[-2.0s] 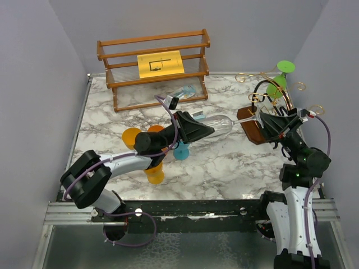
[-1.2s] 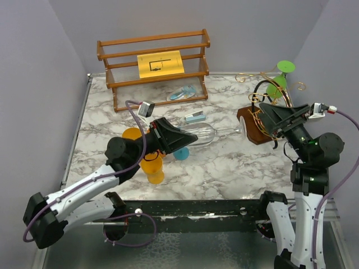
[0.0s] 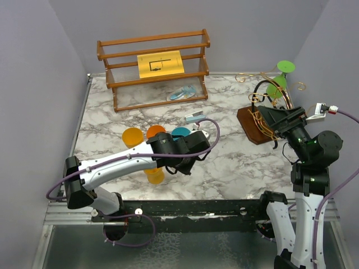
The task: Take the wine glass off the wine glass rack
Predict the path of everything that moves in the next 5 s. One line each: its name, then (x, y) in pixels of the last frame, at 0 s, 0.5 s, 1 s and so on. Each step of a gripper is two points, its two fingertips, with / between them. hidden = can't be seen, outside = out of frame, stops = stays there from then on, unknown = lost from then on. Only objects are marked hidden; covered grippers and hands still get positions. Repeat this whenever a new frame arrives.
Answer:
robot's left gripper: (185, 168)/(188, 169) (183, 170)/(186, 172) (181, 168)/(189, 175) (186, 133)/(204, 144) (179, 92)/(201, 101) (177, 94)/(197, 105) (175, 94)/(195, 106) (166, 88)/(187, 98) stops
robot's right gripper: (260, 106)/(266, 113) (260, 106)/(266, 113) (260, 106)/(266, 113) (257, 106)/(265, 114) (259, 102)/(269, 110) (279, 69)/(291, 86) (284, 63)/(295, 81) (286, 60)/(296, 77) (287, 63)/(292, 78) (287, 67)/(289, 77) (288, 68)/(289, 74)

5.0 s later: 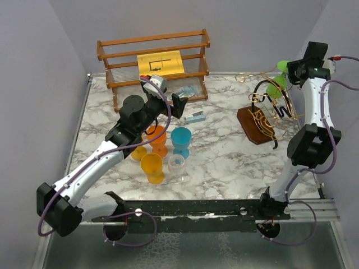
green wine glass: (279, 82) (279, 82) (279, 82) (281, 84) (279, 81) (276, 78) (281, 80) (290, 70) (287, 60) (266, 72) (240, 111)
robot's left gripper: (167, 88)/(187, 97) (166, 87)/(185, 96) (165, 87)/(184, 95) (164, 86)/(184, 95) (163, 86)/(183, 95) (162, 86)/(181, 94) (161, 85)/(181, 93) (159, 85)/(179, 92) (158, 84)/(177, 91) (158, 85)/(177, 91) (177, 94)/(193, 103)
robot's right gripper: (288, 68)/(289, 74) (289, 69)/(290, 74) (289, 70)/(290, 72) (291, 67)/(291, 68) (287, 63)/(287, 64) (282, 65)/(282, 65) (297, 63)/(297, 63) (301, 51)/(301, 51) (303, 39)/(303, 39) (278, 66)/(278, 67) (258, 105)/(257, 106)

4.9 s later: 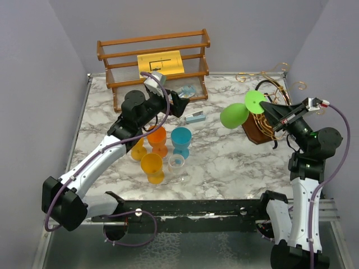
green wine glass: (242, 110) (232, 115) (231, 116) (229, 117) (227, 119) (217, 125) (208, 130) (206, 130) (221, 154) (202, 163) (202, 164)
robot's left gripper: (171, 91)/(189, 99) (188, 115)/(195, 118) (210, 124)/(206, 125) (216, 129)/(208, 130) (215, 127)/(212, 127) (211, 129)/(210, 129) (197, 136)/(197, 136) (203, 136)/(203, 136) (222, 161)/(223, 162) (204, 172)/(205, 173) (203, 173)/(204, 174)
robot's right gripper: (261, 102)/(261, 103) (256, 103)/(255, 103) (257, 101)/(256, 102) (257, 104)/(256, 104) (256, 105)/(255, 106) (257, 102)/(250, 110) (249, 102)/(246, 111) (251, 103)/(265, 94) (256, 114)/(278, 103) (265, 114)/(290, 106) (265, 113)/(291, 106)

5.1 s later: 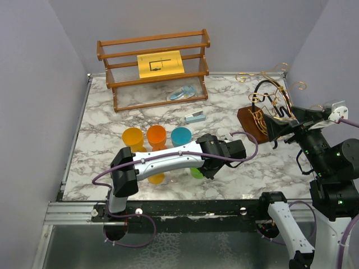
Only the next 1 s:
robot's left gripper: (202, 172)/(204, 174) (199, 165)/(209, 174) (195, 135)/(215, 146)

